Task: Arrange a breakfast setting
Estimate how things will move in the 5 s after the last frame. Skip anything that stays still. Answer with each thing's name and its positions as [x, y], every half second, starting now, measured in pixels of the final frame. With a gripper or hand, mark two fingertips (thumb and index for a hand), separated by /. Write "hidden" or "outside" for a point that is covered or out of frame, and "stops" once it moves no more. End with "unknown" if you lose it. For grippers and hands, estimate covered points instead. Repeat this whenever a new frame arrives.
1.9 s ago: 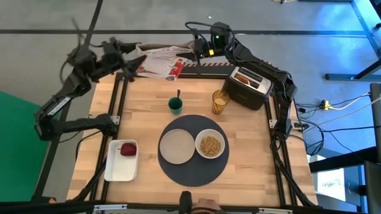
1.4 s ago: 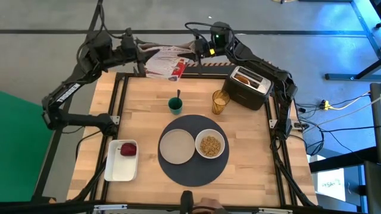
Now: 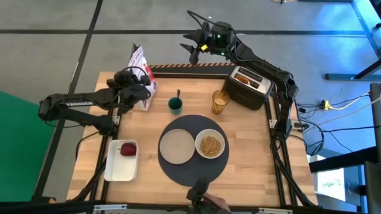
red and white cereal box: [141, 80] [139, 79] [138, 78] [139, 76] [138, 76] [137, 77] [124, 76] [114, 83] [116, 87] stops
human hand: [202, 200]/[205, 194] [201, 201]/[204, 195] [201, 202]/[204, 197] [201, 203]/[204, 198] [201, 204]/[204, 200] [201, 206]/[204, 202] [201, 206]/[204, 202] [201, 207]/[204, 203] outside outside outside
robot's left gripper: [130, 67]/[130, 67] [131, 69]/[131, 69] [134, 73]/[138, 73] [127, 70]/[135, 70] [128, 65]/[136, 66] [125, 64]/[133, 65] [123, 62]/[132, 63] [123, 62]/[131, 63] [123, 75]/[130, 74] [120, 101]/[126, 96] [123, 105]/[128, 99]
robot's right gripper: [181, 44]/[184, 36] [180, 45]/[183, 38] [180, 47]/[182, 39] [179, 48]/[181, 40] [179, 47]/[181, 40] [179, 48]/[181, 41] [179, 48]/[181, 41] [179, 48]/[181, 41] [179, 49]/[181, 43] [182, 57]/[184, 51] [186, 65]/[188, 59]

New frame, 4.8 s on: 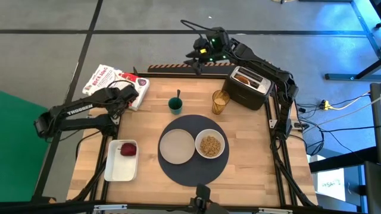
red and white cereal box: [116, 87] [116, 87] [117, 87] [118, 86] [119, 71] [128, 55] [154, 51] [161, 54] [166, 60] [172, 65] [177, 59]
human hand: outside outside outside outside outside outside [215, 210]/[226, 205] [210, 208]/[222, 201] [204, 206]/[217, 196] [197, 204]/[212, 191] [200, 203]/[213, 189]
robot's left gripper: [126, 107]/[130, 102] [121, 104]/[125, 99] [118, 106]/[122, 101] [121, 102]/[121, 102] [119, 79]/[119, 79] [125, 68]/[125, 68] [139, 66]/[139, 66] [146, 65]/[146, 65] [147, 65]/[147, 65] [143, 63]/[145, 64] [131, 58]/[136, 60]
robot's right gripper: [184, 62]/[187, 57] [187, 66]/[188, 60] [187, 66]/[189, 60] [188, 66]/[190, 60] [188, 55]/[191, 50] [186, 46]/[188, 41] [189, 32]/[191, 25] [190, 32]/[192, 20] [184, 41]/[185, 32] [178, 53]/[178, 52] [178, 39]/[178, 39]

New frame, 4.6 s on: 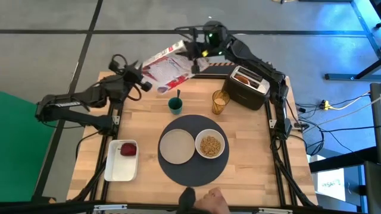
red and white cereal box: [173, 66] [178, 58] [180, 59] [193, 89] [210, 119] [241, 143] [235, 151] [231, 155] [219, 137] [203, 119] [199, 53]
human hand: [196, 204]/[211, 190] [201, 203]/[213, 189] [217, 212]/[224, 204] outside outside outside outside outside outside outside outside
robot's left gripper: [138, 60]/[142, 62] [133, 59]/[138, 61] [132, 61]/[136, 64] [151, 78]/[152, 83] [178, 96]/[177, 100] [199, 110]/[192, 120] [220, 123]/[207, 137] [224, 136]/[210, 145] [210, 126]/[209, 126] [190, 105]/[190, 105] [185, 52]/[185, 52]
robot's right gripper: [177, 51]/[177, 51] [178, 38]/[178, 38] [189, 46]/[189, 46] [223, 72]/[223, 72] [229, 106]/[229, 106] [256, 139]/[256, 139] [258, 148]/[258, 148] [257, 149]/[257, 149] [240, 139]/[239, 139] [231, 81]/[221, 68] [224, 19]/[225, 9]

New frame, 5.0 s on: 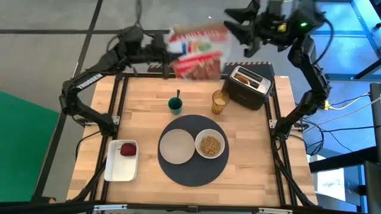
red and white cereal box: [199, 53] [164, 51] [148, 74] [144, 77] [143, 76] [142, 76] [143, 76] [147, 79] [160, 96] [167, 107] [166, 107]
small green cup: [175, 106] [175, 106] [175, 106] [175, 106] [175, 106] [175, 106] [175, 106] [175, 106] [188, 106] [200, 105] [203, 105]
robot's left gripper: [185, 52]/[185, 52] [156, 52]/[156, 52] [141, 77]/[141, 77] [137, 81]/[137, 81] [137, 84]/[138, 85] [129, 75]/[136, 80] [121, 65]/[131, 72] [117, 61]/[128, 70] [127, 71]/[135, 82] [130, 76]/[136, 87] [133, 81]/[139, 91]
robot's right gripper: [224, 19]/[225, 9] [215, 32]/[218, 23] [219, 37]/[223, 30] [218, 33]/[222, 27] [202, 46]/[206, 40] [200, 47]/[203, 41] [200, 47]/[204, 40] [200, 47]/[204, 40] [200, 47]/[203, 40] [197, 68]/[200, 61] [195, 102]/[193, 95]

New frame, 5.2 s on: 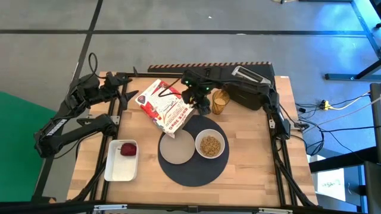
red and white cereal box: [166, 107] [164, 107] [159, 102] [160, 98] [164, 96] [167, 94] [154, 83] [136, 71] [135, 73] [136, 77] [137, 79]
robot's left gripper: [133, 81]/[139, 91] [133, 80]/[139, 91] [133, 80]/[139, 92] [136, 84]/[140, 96] [146, 92]/[148, 103] [152, 85]/[155, 95] [147, 78]/[147, 79] [130, 76]/[130, 76] [127, 76]/[128, 76] [126, 80]/[126, 80] [128, 83]/[129, 84]
robot's right gripper: [192, 109]/[189, 102] [191, 114]/[188, 107] [182, 101]/[181, 101] [175, 72]/[175, 72] [174, 72]/[174, 72] [173, 73]/[173, 73] [175, 65]/[175, 61] [174, 63]/[176, 56] stops

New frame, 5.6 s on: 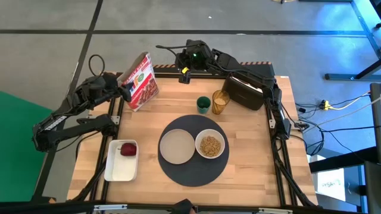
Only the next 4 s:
robot's left gripper: [129, 81]/[134, 83] [127, 73]/[134, 77] [126, 71]/[133, 77] [125, 74]/[133, 80] [120, 76]/[128, 81] [116, 77]/[126, 82] [119, 73]/[128, 77] [113, 62]/[123, 67] [113, 61]/[122, 66]
robot's right gripper: [175, 64]/[176, 57] [175, 64]/[176, 57] [174, 65]/[176, 58] [170, 72]/[171, 65] [170, 72]/[171, 65] [171, 74]/[173, 67] [174, 76]/[175, 70] stops

